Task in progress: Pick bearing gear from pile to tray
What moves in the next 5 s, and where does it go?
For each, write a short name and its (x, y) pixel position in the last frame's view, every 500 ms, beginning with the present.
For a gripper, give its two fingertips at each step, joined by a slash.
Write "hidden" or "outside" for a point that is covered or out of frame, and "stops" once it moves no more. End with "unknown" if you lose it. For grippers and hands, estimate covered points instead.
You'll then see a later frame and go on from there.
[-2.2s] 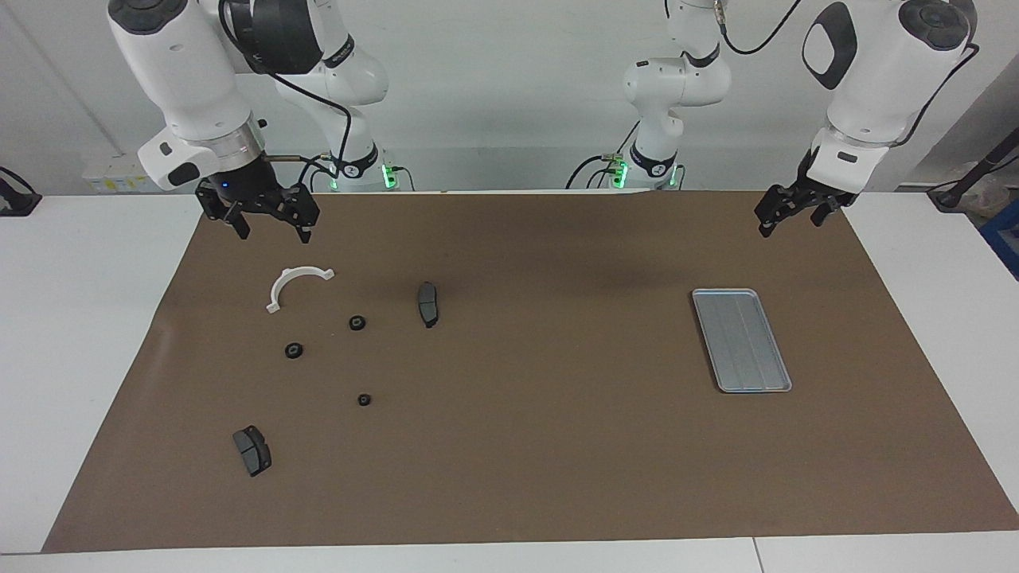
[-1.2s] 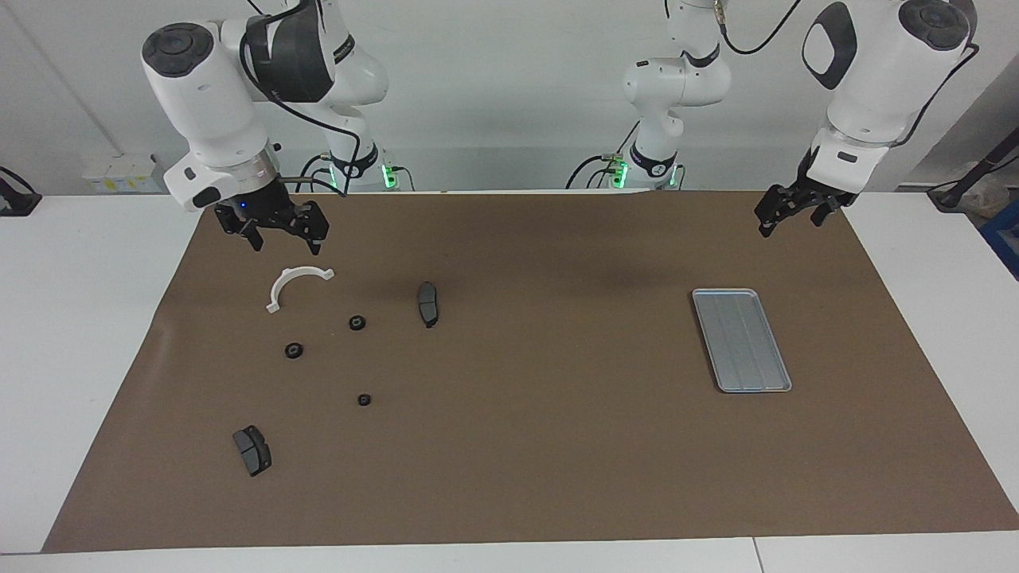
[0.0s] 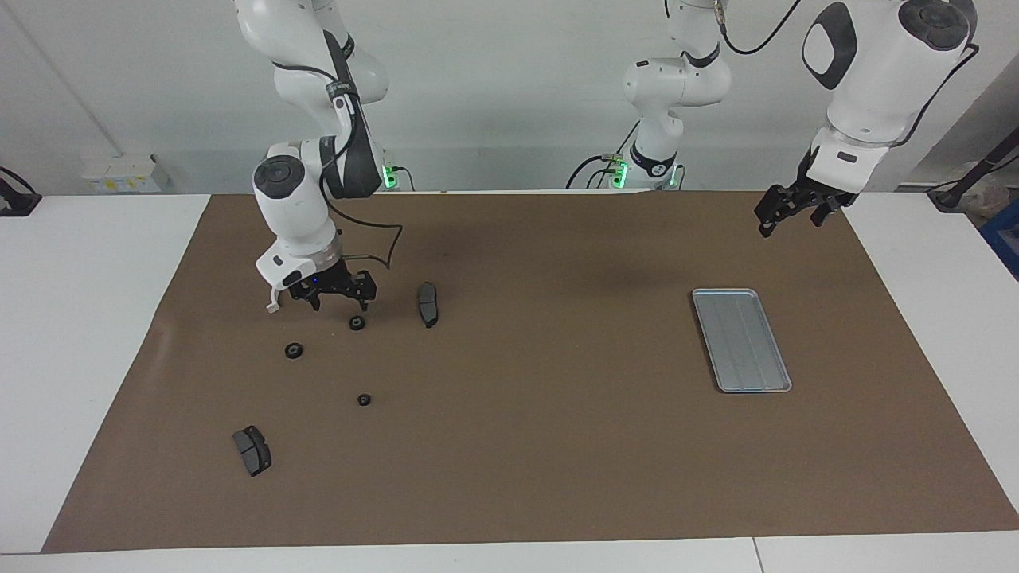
black bearing gear: (357, 323) (357, 323) (357, 323) (356, 324) (368, 323) (426, 314) (489, 312) (523, 314) stops
robot's left gripper: (769, 231)/(817, 220) (769, 231)/(817, 220) (769, 231)/(817, 220) (769, 231)/(817, 220) (769, 231)/(817, 220) (769, 231)/(817, 220) (769, 231)/(817, 220) (762, 229)/(811, 218) (726, 242)/(777, 233) (636, 254)/(685, 247) (552, 293)/(598, 288)
robot's right gripper: (320, 308)/(364, 308) (329, 323)/(370, 323) (337, 325)/(368, 325) (347, 326)/(363, 325) (352, 325)/(368, 326) (415, 315)/(431, 317) (483, 312)/(497, 316) (517, 316)/(532, 320) (506, 316)/(534, 324) (439, 325)/(482, 334) (351, 333)/(397, 337)

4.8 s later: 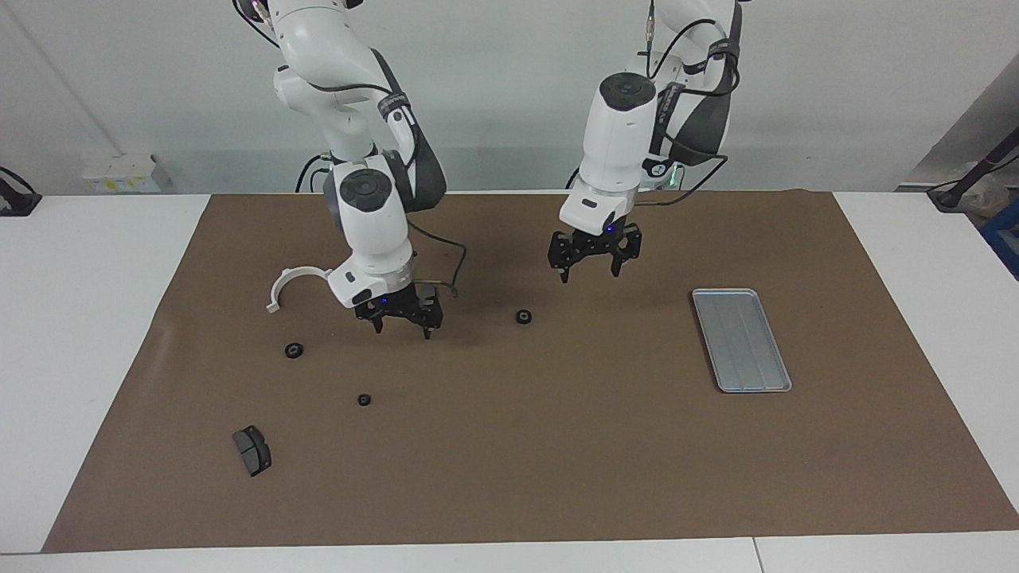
black bearing gear: (522, 317) (522, 317) (522, 317) (522, 317) (522, 317) (522, 317) (522, 317) (522, 317) (522, 317) (560, 333) (651, 364)
black bearing gear: (293, 350) (293, 350) (293, 350) (293, 350) (294, 350) (325, 345) (374, 339) (386, 337) (397, 336) (427, 331) (466, 325)
robot's left gripper: (566, 281)/(613, 275) (519, 317)/(563, 313) (509, 325)/(551, 321) (507, 318)/(541, 316) (506, 316)/(537, 315) (506, 315)/(534, 316) (509, 313)/(531, 314) (514, 313)/(528, 314) (515, 313)/(528, 314) (532, 327)/(545, 327) (645, 359)/(660, 357)
robot's right gripper: (380, 330)/(425, 336) (302, 341)/(348, 340) (280, 343)/(325, 341) (268, 352)/(310, 350) (287, 352)/(305, 351) (312, 348)/(328, 347) (367, 340)/(384, 340) (378, 339)/(395, 339) (389, 337)/(405, 338) (413, 334)/(429, 335) (461, 325)/(476, 326)

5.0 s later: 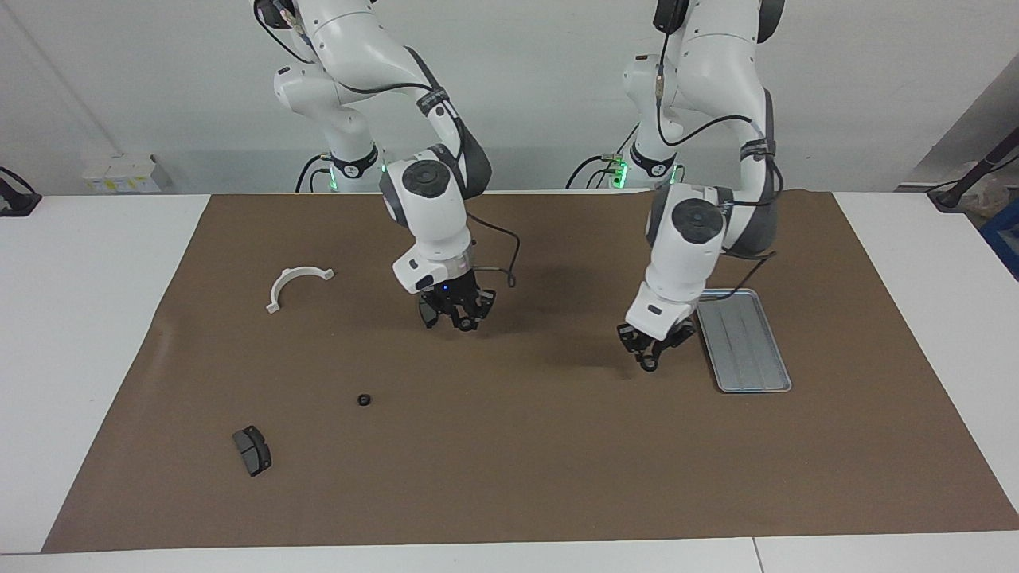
black bearing gear: (648, 364) (751, 359) stops
black bearing gear: (465, 325) (514, 318) (527, 317) (527, 317) (527, 317) (527, 317) (527, 317) (527, 317) (527, 316) (530, 318) (587, 333)
small black bearing gear: (365, 399) (365, 399) (365, 399) (365, 399) (365, 399) (365, 399) (365, 399) (365, 399) (364, 399) (365, 389) (404, 352)
robot's left gripper: (641, 358)/(655, 356) (748, 353)/(762, 352) (743, 347)/(769, 347) (705, 353)/(740, 352) (570, 335)/(605, 333) (528, 328)/(558, 329) (515, 325)/(543, 327) (509, 317)/(535, 320) (514, 316)/(533, 319) (516, 317)/(532, 319) (570, 341)/(586, 341)
robot's right gripper: (458, 325)/(474, 327) (508, 319)/(522, 322) (511, 315)/(541, 322) (449, 337)/(491, 346) (357, 371)/(403, 377) (345, 391)/(385, 397) (347, 399)/(377, 403) (353, 400)/(374, 403) (358, 401)/(370, 402) (355, 392)/(367, 393) (392, 352)/(404, 353)

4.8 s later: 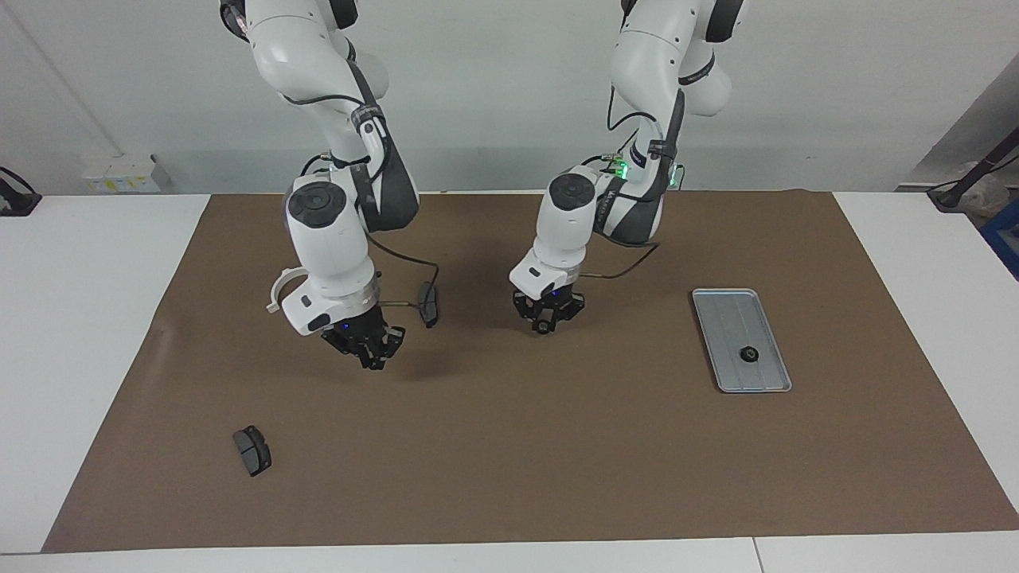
black bearing gear: (543, 326) (675, 346) (715, 327) (728, 318) stops
small black bearing gear: (374, 364) (462, 327) (511, 312) (532, 311) (532, 317) (532, 317) (532, 317) (532, 317) (532, 317) (530, 317) (566, 333)
robot's left gripper: (535, 329)/(551, 329) (669, 349)/(686, 349) (732, 325)/(749, 329) (714, 314)/(748, 322) (638, 331)/(682, 334) (541, 330)/(579, 331) (518, 323)/(549, 326) (519, 315)/(543, 317) (523, 313)/(536, 314) (525, 313)/(534, 314) (558, 330)/(568, 330)
robot's right gripper: (368, 365)/(380, 366) (456, 329)/(468, 330) (521, 307)/(531, 308) (524, 311)/(538, 313) (497, 314)/(539, 320) (420, 322)/(466, 328) (345, 318)/(394, 322) (275, 281)/(330, 284) (254, 243)/(313, 240) (259, 239)/(317, 235) (261, 239)/(319, 235)

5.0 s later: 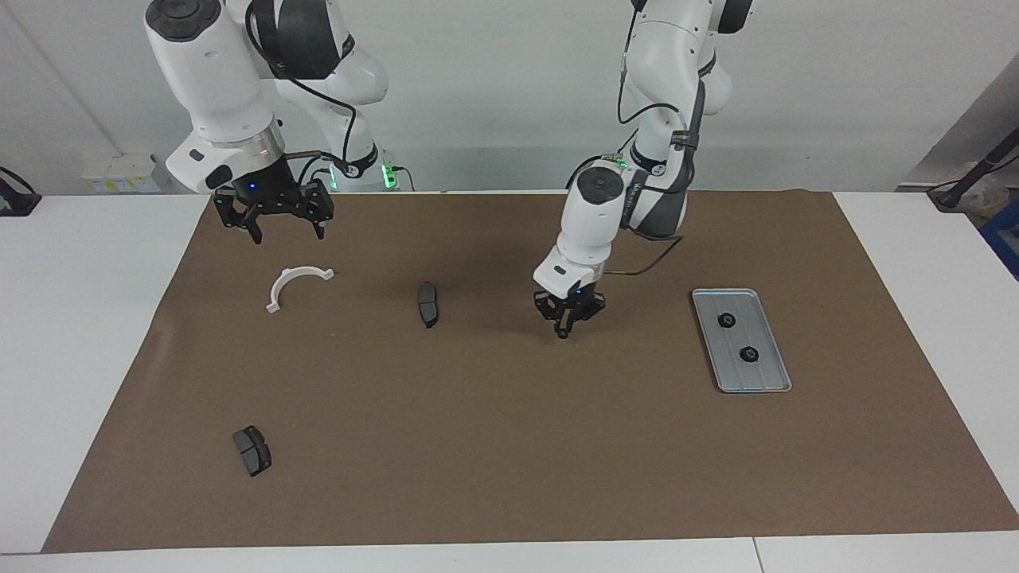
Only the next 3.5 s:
small black bearing gear: (562, 333) (688, 353) (725, 354) (738, 356) stops
robot's left gripper: (555, 329)/(565, 329) (684, 350)/(694, 351) (739, 348)/(749, 349) (726, 346)/(769, 349) (745, 298)/(796, 300) (753, 230)/(804, 233) (762, 221)/(816, 223) (759, 252)/(813, 255)

